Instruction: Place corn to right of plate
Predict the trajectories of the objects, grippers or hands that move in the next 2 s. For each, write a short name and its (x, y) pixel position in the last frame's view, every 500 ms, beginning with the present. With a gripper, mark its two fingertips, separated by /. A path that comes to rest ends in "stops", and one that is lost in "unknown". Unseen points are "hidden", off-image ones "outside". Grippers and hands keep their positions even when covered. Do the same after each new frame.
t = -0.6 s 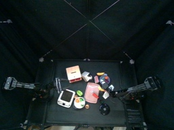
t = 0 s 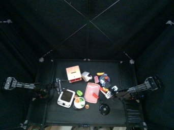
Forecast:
yellow toy corn: (106, 89) (109, 89) (109, 90) stops
left gripper: (68, 81)/(69, 87) (69, 85)/(69, 91) stops

